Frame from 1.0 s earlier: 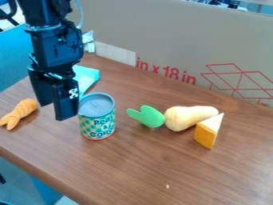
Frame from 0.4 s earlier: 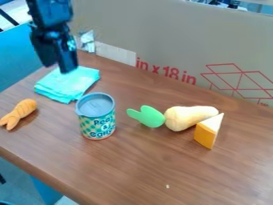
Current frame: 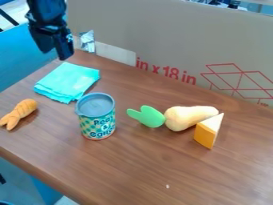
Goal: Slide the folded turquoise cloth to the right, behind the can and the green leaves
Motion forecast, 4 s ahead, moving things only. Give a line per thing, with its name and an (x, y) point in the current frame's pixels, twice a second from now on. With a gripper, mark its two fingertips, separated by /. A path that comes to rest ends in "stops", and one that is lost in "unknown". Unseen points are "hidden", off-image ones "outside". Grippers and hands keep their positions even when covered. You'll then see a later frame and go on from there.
folded turquoise cloth: (67, 82) (67, 82) (67, 82) (69, 83) (73, 83) (84, 86) (127, 94) (132, 96) (132, 96)
black robot gripper: (47, 51)/(66, 58) (40, 61)/(60, 67) (37, 66)/(58, 71) (39, 71)/(60, 76) (44, 79)/(67, 85) (56, 87)/(80, 94) (98, 91)/(120, 101) (98, 85)/(121, 94) (79, 53)/(103, 58)

